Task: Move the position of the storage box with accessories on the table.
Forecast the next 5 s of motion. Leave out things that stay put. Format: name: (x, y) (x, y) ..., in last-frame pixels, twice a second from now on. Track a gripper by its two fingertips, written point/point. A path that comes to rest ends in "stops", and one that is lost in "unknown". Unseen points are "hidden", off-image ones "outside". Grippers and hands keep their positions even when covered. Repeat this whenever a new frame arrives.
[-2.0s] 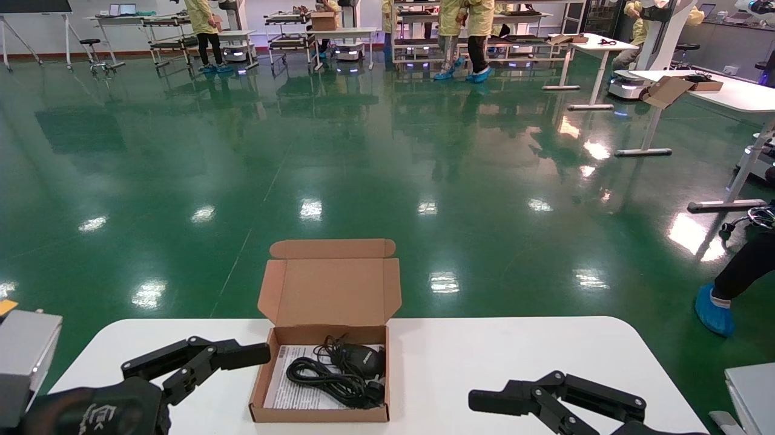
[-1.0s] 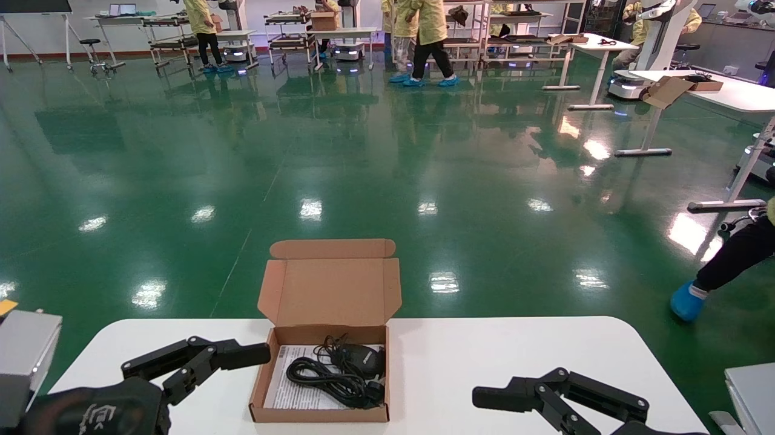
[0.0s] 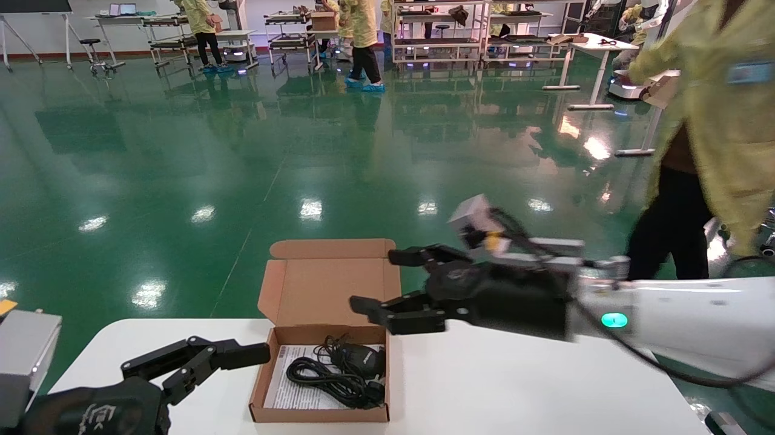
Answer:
robot's right gripper: (369, 309)/(397, 270) (351, 310)/(383, 282) (375, 291)/(409, 275) (374, 289)/(409, 289) (369, 327)/(406, 326) (367, 354)/(405, 352) (368, 369)/(407, 367) (374, 375)/(413, 374) (373, 381)/(407, 381) (379, 381)/(399, 381) (385, 382)/(391, 382)

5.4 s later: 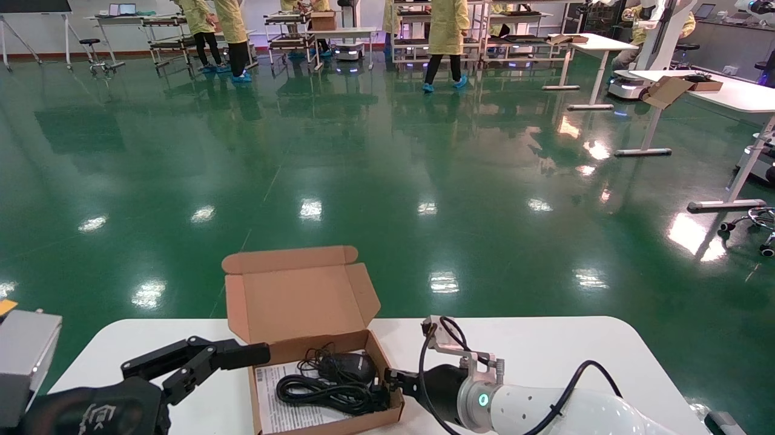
open cardboard box with accessories: (310, 343) (314, 321) (354, 274) (454, 250) (523, 279) (581, 309) (597, 342) (599, 352) (588, 335) (593, 330) (588, 327)
robot's right gripper: (386, 381)/(389, 381) (387, 352)/(388, 352) (438, 299)/(440, 299) (541, 278)/(543, 278) (630, 300)/(632, 300) (677, 336)/(680, 336) (707, 387)/(710, 387) (699, 397)/(702, 397) (679, 378)/(682, 378) (679, 374)/(681, 374) (674, 366)/(676, 366)

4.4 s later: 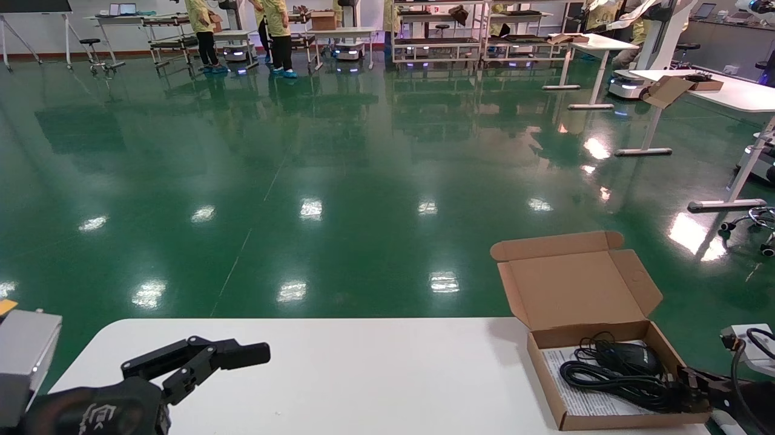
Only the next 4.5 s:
robot's right gripper: (681, 374)/(683, 374) (674, 368)/(676, 368) (676, 365)/(679, 365) (677, 362)/(684, 361) (654, 322)/(676, 322) (613, 269)/(647, 276) (587, 264)/(623, 270) (540, 259)/(571, 255) (505, 288)/(530, 263) (485, 408)/(498, 332)

